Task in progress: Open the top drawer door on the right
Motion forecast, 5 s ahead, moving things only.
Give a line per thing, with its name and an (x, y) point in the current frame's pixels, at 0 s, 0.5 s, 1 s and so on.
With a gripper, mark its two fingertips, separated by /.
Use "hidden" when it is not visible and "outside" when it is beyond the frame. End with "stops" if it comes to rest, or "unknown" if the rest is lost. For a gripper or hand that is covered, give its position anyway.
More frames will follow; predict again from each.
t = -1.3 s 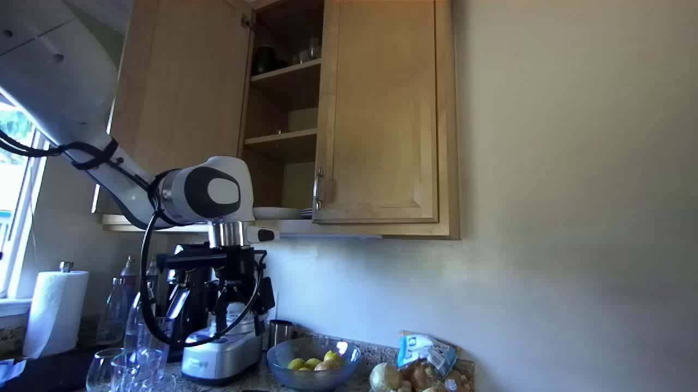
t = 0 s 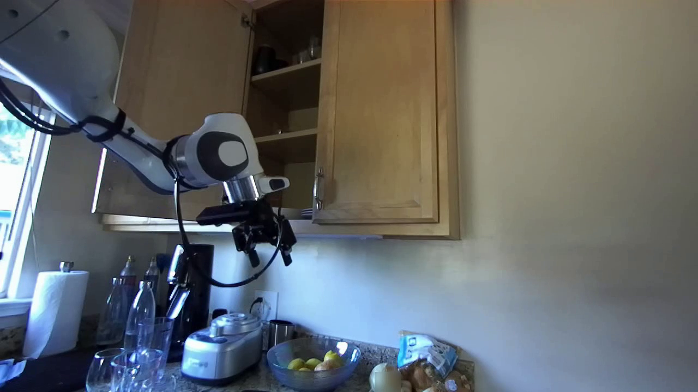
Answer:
black robot gripper: (256, 265)/(288, 264) (269, 239)/(300, 237) (280, 221)/(309, 218) (290, 203)/(319, 199) (302, 196)/(323, 191) (313, 200)/(323, 197) (314, 200)/(322, 197) (309, 199)/(325, 191) (303, 197)/(329, 185) (286, 203)/(323, 189) (228, 245)/(276, 237)

